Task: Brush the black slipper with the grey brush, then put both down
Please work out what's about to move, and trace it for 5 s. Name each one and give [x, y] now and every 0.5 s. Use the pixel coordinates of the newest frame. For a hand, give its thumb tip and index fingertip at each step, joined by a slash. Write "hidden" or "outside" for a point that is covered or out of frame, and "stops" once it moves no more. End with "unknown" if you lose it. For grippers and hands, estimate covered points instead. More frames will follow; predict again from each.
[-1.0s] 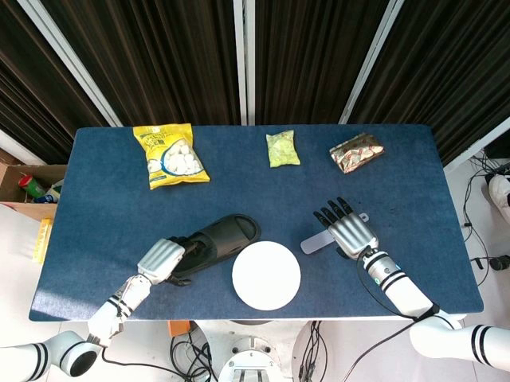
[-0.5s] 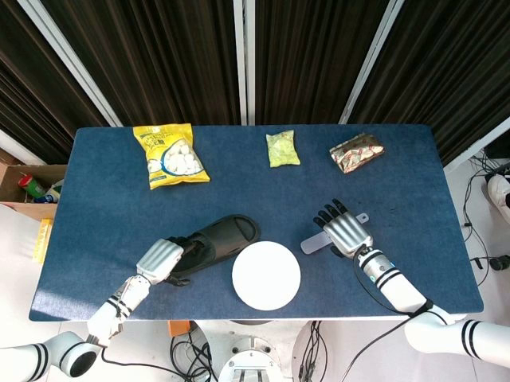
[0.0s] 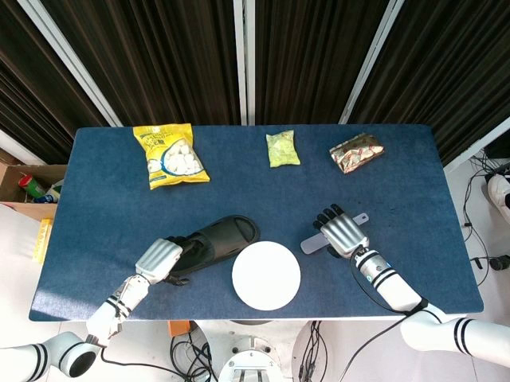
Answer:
grey brush: [332, 235] [332, 235] [332, 234] [331, 228] [309, 216] [268, 217] [250, 223] [242, 223] [250, 209] [240, 226] [246, 222]
left robot hand: [189, 281]/[201, 246] [188, 281]/[199, 246] [187, 281]/[198, 246] [187, 281]/[198, 246] [188, 281]/[197, 246] [191, 280]/[196, 249] [194, 279]/[193, 252] stops
right robot hand: [328, 247]/[314, 223] [326, 247]/[313, 225] [324, 246]/[313, 225] [323, 239]/[313, 219] [302, 226]/[294, 206] [260, 229]/[251, 205] [241, 236]/[231, 212] [235, 234]/[223, 211] [241, 221]/[230, 198] [233, 237]/[222, 213] [238, 232]/[226, 209]

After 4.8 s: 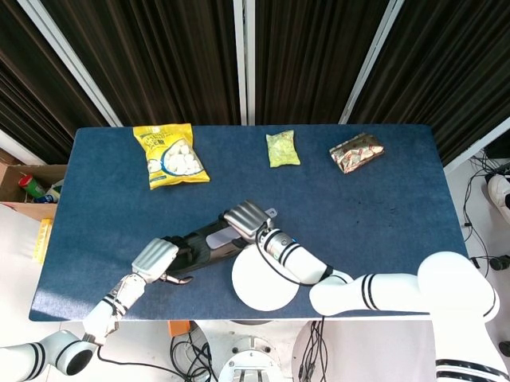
grey brush: [239, 230] [257, 209] [257, 201] [243, 220] [252, 215] [286, 206] [330, 224] [350, 234] stops
left robot hand: [193, 278]/[192, 251] [193, 278]/[190, 251] [193, 278]/[191, 251] [192, 277]/[191, 251] [192, 277]/[190, 251] [192, 275]/[189, 249] [183, 266]/[181, 227] [160, 252]/[149, 203] [153, 248]/[138, 197] stops
right robot hand: [232, 240]/[219, 216] [248, 220]/[236, 198] [249, 213]/[237, 189] [236, 231]/[224, 208] [244, 226]/[232, 204] [277, 217]/[267, 194] [322, 234]/[312, 212] [341, 244]/[332, 221] [343, 245]/[335, 222] [343, 245]/[334, 222] [344, 246]/[330, 215]

